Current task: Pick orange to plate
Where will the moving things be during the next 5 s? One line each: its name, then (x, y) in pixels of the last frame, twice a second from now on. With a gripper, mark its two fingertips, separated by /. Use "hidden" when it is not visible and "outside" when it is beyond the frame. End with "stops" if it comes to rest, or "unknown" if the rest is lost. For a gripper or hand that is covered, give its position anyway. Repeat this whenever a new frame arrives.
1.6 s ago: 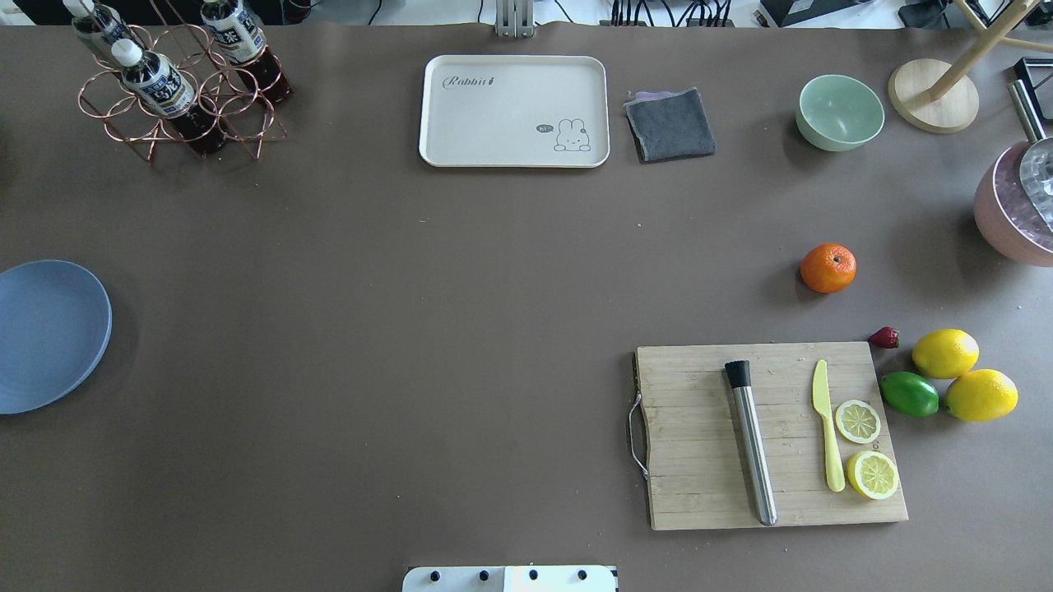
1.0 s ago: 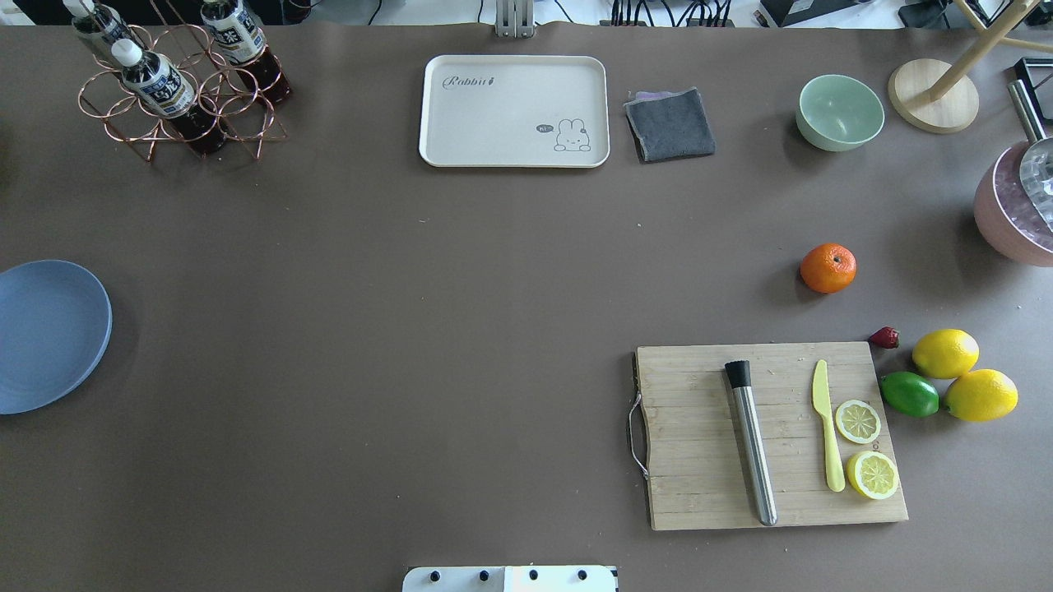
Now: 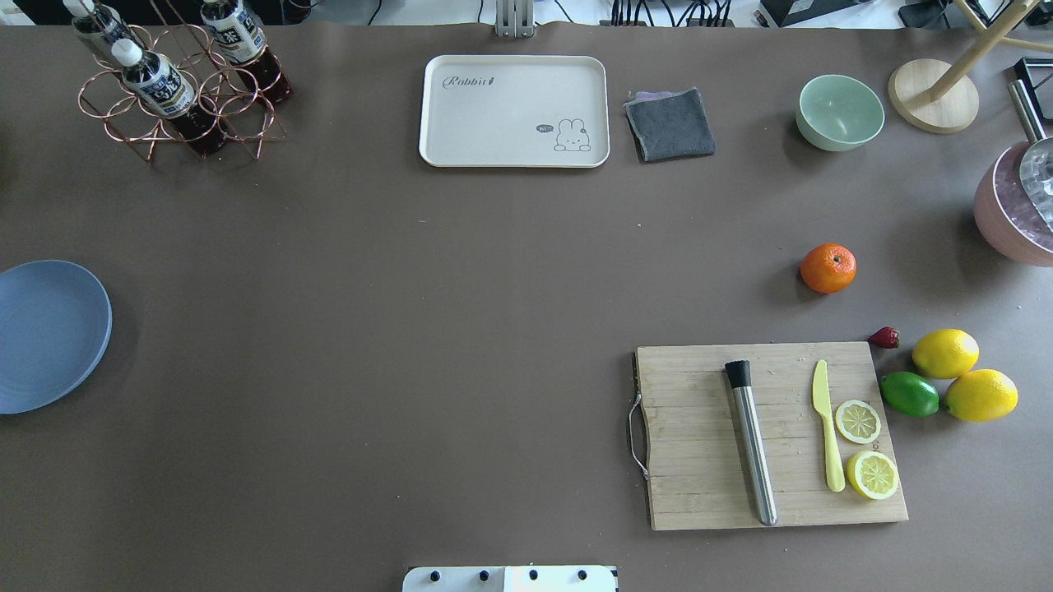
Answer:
blue plate: (20, 337) (20, 337) (20, 337) (20, 337) (20, 337) (20, 337) (23, 339) (77, 324) (225, 323) (373, 336) (496, 349)
robot's left gripper: outside outside outside outside outside outside outside/(14, 306) (22, 299)/(29, 301) (144, 283)/(146, 282) (340, 322)/(342, 321) (419, 358)/(422, 357)
robot's right gripper: outside outside outside outside outside outside outside outside outside (962, 212)/(1025, 211) (899, 219)/(960, 220)

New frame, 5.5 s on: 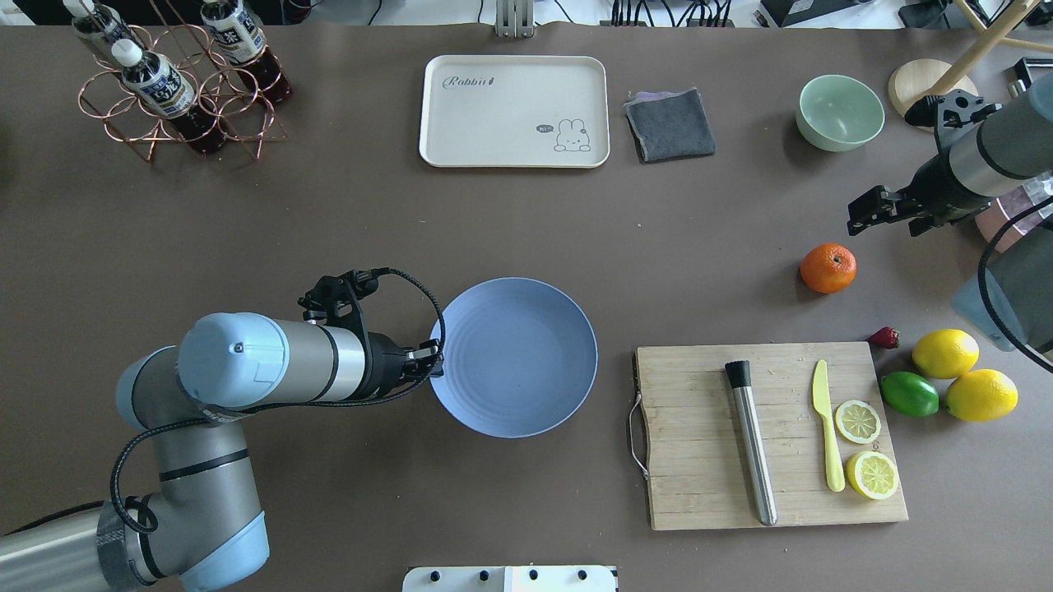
blue plate: (513, 357) (504, 371) stops
orange: (828, 268) (828, 268) (828, 268) (825, 266) (772, 253) (652, 264) (590, 306) (528, 348) (497, 368) stops
robot's left gripper: (435, 367)/(437, 366) (428, 380)/(431, 379) (419, 382)/(429, 378) (399, 382)/(441, 366) (394, 374)/(435, 359) (312, 343)/(354, 333) (250, 316)/(293, 309) (246, 315)/(289, 308) (246, 314)/(289, 307) (161, 294)/(203, 285) outside
robot's right gripper: (852, 231)/(909, 231) (820, 252)/(875, 249) (809, 264)/(862, 260) (806, 269)/(853, 265) (760, 243)/(805, 243) (579, 268)/(626, 277) (484, 340)/(533, 350) (477, 361)/(526, 369) (470, 359)/(533, 369) (579, 287)/(642, 299) (887, 228)/(946, 219)

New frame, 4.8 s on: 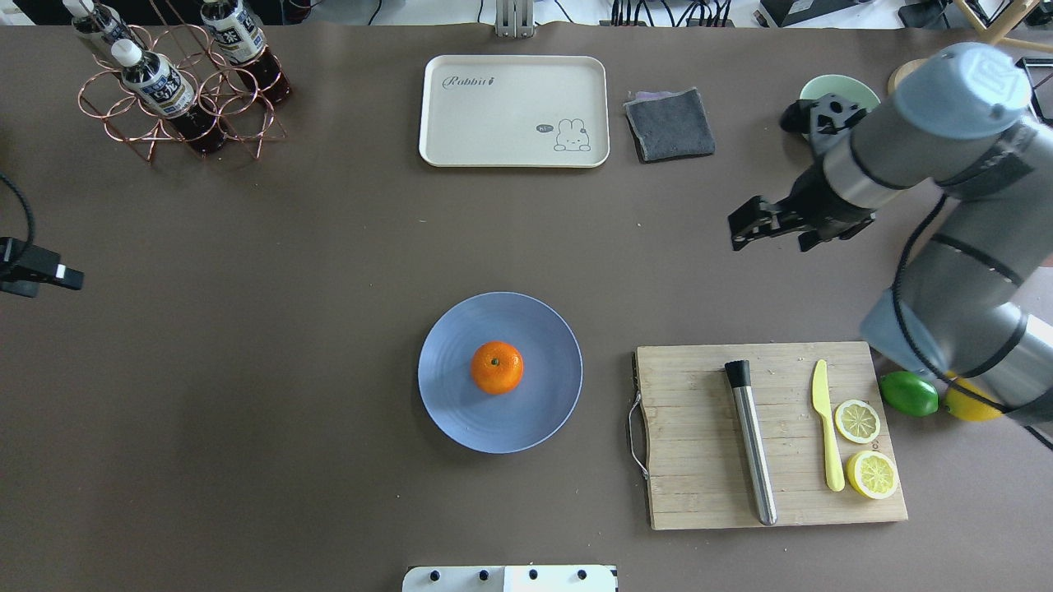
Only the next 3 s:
robot's left gripper: (49, 289)/(90, 282) outside outside outside outside outside outside
robot's right gripper: (732, 246)/(794, 247) (1015, 238)/outside outside outside stops

